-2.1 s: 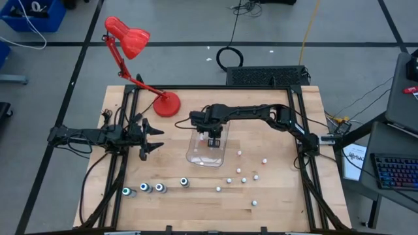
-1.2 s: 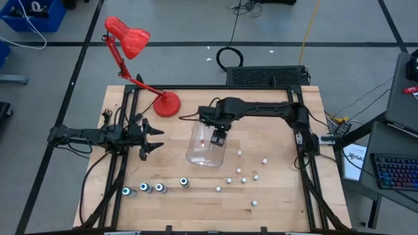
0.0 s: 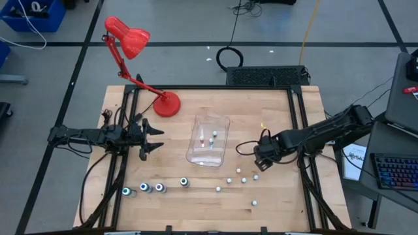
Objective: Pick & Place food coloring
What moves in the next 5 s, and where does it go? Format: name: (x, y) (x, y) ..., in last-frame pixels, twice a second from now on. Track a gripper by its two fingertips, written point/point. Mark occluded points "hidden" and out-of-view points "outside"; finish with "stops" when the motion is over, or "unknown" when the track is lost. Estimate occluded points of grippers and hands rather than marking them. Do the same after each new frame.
robot's right gripper: (266, 162)/(271, 158) (262, 161)/(268, 157) (262, 161)/(267, 157) (262, 161)/(267, 157) (264, 161)/(266, 159) (256, 158)/(257, 157) (228, 132)/(229, 130) (212, 124)/(212, 123) (212, 133)/(213, 132) (208, 151)/(208, 150) (206, 154)/(206, 152)

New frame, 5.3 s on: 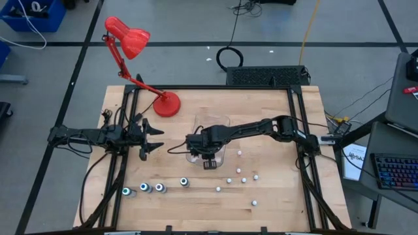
robot's right gripper: (205, 154)/(205, 152) (206, 154)/(206, 151) (206, 154)/(206, 151) (206, 155)/(206, 149) (226, 150)/(228, 144) (242, 155)/(243, 147) (241, 157)/(242, 149) (239, 155)/(241, 147) (239, 155)/(240, 148) stops

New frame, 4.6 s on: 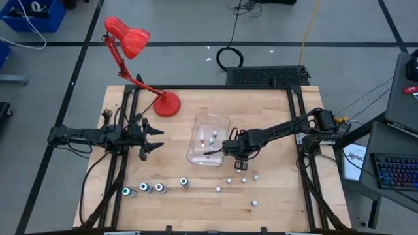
robot's right gripper: (239, 154)/(240, 150) (239, 154)/(240, 152) (239, 146)/(239, 144) (222, 128)/(222, 126) (214, 140)/(214, 138) (212, 145)/(212, 144) (212, 149)/(212, 147) (211, 151)/(212, 146) (212, 151)/(213, 145) (237, 161)/(241, 155) (253, 178)/(258, 172)

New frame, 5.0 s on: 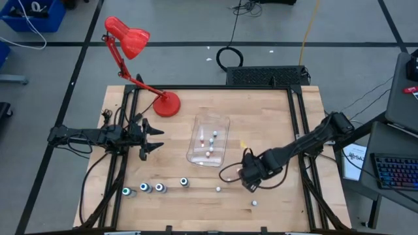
robot's right gripper: (253, 178)/(258, 172) (255, 178)/(259, 172) (254, 178)/(258, 173) (258, 176)/(262, 171) (258, 175)/(262, 170) (258, 175)/(262, 170) (255, 172)/(256, 170) (224, 136)/(224, 134) (209, 119)/(209, 117) (218, 126)/(218, 125) (218, 132)/(218, 130)

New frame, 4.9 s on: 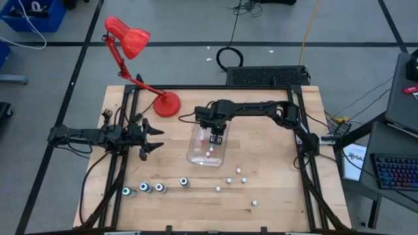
robot's right gripper: (218, 131)/(218, 130) (219, 132)/(220, 131) (217, 136)/(219, 130) (226, 140)/(229, 134) (251, 182)/(256, 175) (262, 196)/(268, 190) (257, 203)/(261, 197) (255, 204)/(260, 199) (252, 206)/(257, 201) stops

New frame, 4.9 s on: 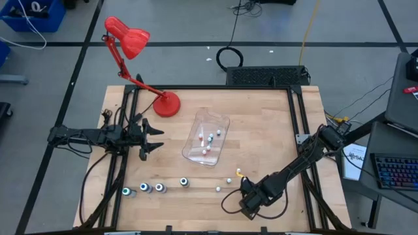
robot's right gripper: (252, 207)/(256, 201) (253, 207)/(257, 201) (254, 206)/(258, 200) (256, 204)/(257, 202) (245, 183)/(246, 181) (220, 128)/(220, 126) (211, 120)/(212, 118) (212, 127)/(213, 126) (214, 131)/(214, 129) (212, 131)/(213, 128) (211, 130)/(213, 125)

